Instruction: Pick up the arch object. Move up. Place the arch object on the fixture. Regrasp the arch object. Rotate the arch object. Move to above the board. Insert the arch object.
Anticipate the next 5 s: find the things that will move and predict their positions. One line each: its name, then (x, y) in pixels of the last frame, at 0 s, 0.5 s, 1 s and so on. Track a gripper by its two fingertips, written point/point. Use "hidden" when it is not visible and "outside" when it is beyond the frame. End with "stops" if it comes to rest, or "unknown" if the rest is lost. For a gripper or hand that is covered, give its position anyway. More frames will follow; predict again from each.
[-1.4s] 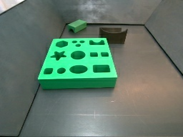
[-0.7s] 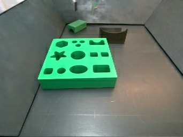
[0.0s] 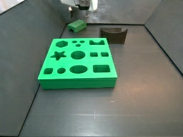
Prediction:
green arch block: (77, 26) (77, 26) (77, 26) (77, 26) (77, 26) (77, 26) (77, 21) (77, 16) (77, 10) (76, 3) (75, 0)
gripper: (85, 22)/(73, 18) (84, 26)/(72, 23) (83, 29)/(71, 26) (80, 30)/(73, 28) (80, 29)/(74, 28) (80, 29)/(74, 28) (80, 25)/(74, 23) (80, 19)/(74, 18) (80, 13)/(74, 12) (79, 6)/(73, 5) outside

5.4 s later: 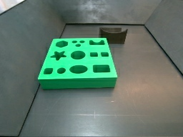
green arch block: hidden hidden hidden (109, 0) (114, 0) (116, 2) (114, 14) (114, 25) (114, 29) stops
gripper: outside outside outside (113, 2)/(104, 3) (119, 3)/(110, 4) (121, 4)/(112, 4) (119, 17)/(111, 17) (118, 31)/(110, 31) (118, 31)/(111, 31) (125, 25)/(107, 24) (128, 11)/(109, 10)

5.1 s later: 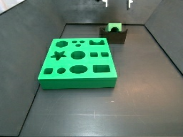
green arch block: (114, 30) (114, 30) (114, 30) (114, 30) (114, 30) (114, 30) (114, 30) (114, 30) (114, 30) (114, 30) (109, 23)
gripper: (128, 9)/(109, 9) (132, 1)/outside (131, 2)/outside (130, 1)/outside outside outside outside (124, 8)/(105, 8) (122, 21)/(104, 21) (121, 30)/(104, 30) (113, 24)/(105, 24)

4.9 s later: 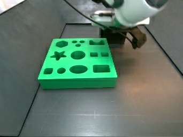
green arch block: (111, 25) (102, 11) (93, 0) hidden hidden (85, 0) (82, 0) (81, 0) stops
gripper: (114, 27)/(107, 27) (107, 14)/(99, 14) outside outside outside outside outside outside outside outside outside

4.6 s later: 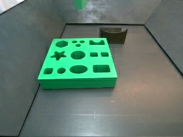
green arch block: (80, 0) (80, 0) (80, 0) (80, 2) (80, 4) (79, 9) (80, 22) (81, 30) (81, 31) stops
gripper: outside outside outside outside outside (76, 7)/(85, 7) (77, 20)/(85, 20) (78, 29)/(86, 29) (74, 29)/(89, 30) (73, 20)/(91, 20) (72, 15)/(90, 14)

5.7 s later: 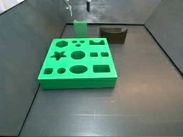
green arch block: (81, 31) (81, 31) (81, 31) (81, 31) (81, 31) (81, 31) (81, 31) (81, 31) (80, 31) (79, 31) (77, 26)
gripper: (73, 16)/(88, 12) (75, 17)/(86, 11) (78, 17)/(83, 11) (82, 17)/(80, 11) (85, 17)/(77, 11) (88, 16)/(74, 12) (90, 15)/(73, 13) (90, 14)/(72, 14) (89, 23)/(72, 23) (85, 30)/(77, 30) (82, 23)/(73, 23)

